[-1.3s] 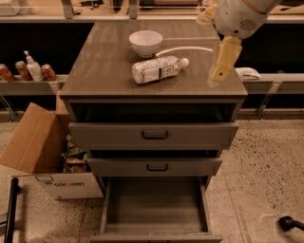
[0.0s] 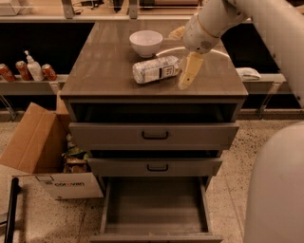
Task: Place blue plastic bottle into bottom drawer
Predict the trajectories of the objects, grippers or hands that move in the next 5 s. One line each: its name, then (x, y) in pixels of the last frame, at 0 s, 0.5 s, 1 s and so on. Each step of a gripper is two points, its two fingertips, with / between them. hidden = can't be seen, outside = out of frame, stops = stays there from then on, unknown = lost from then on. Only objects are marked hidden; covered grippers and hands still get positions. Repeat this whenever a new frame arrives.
clear plastic bottle with white cap: (159, 69) (159, 69) (159, 69) (160, 70) (163, 67) (170, 70) (169, 82) (169, 95) (166, 116) (162, 154) (160, 167)
robot gripper with yellow fingers: (181, 88)/(169, 37) (172, 88)/(162, 45) (163, 88)/(154, 53) (159, 82)/(152, 61) (161, 79)/(155, 58) (170, 83)/(161, 60) (169, 96)/(160, 72) (169, 109)/(161, 84) (164, 131)/(157, 107) (159, 168)/(153, 146) (157, 180)/(151, 159)

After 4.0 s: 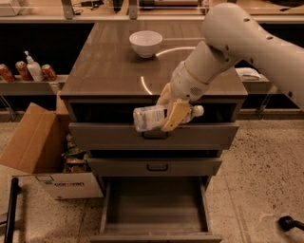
clear plastic bottle with white cap: (166, 116) (162, 154) (160, 167) (161, 179) (162, 191) (162, 199) (161, 199) (164, 205) stops
robot gripper with yellow fingers: (164, 131)/(157, 107) (159, 168)/(153, 146) (157, 180)/(151, 159) (157, 193)/(152, 172) (156, 204)/(154, 184) (155, 211)/(155, 191) (154, 211)/(154, 191) (157, 216)/(158, 197) (160, 213)/(162, 196) (161, 212)/(166, 196) (159, 212)/(166, 196)

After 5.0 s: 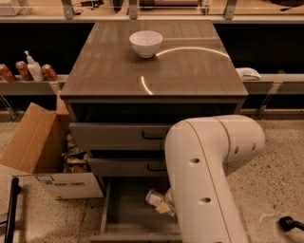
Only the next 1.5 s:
robot gripper with yellow fingers: (159, 212)/(166, 196) (154, 212)/(162, 197) (153, 211)/(161, 197) (152, 210)/(161, 196)

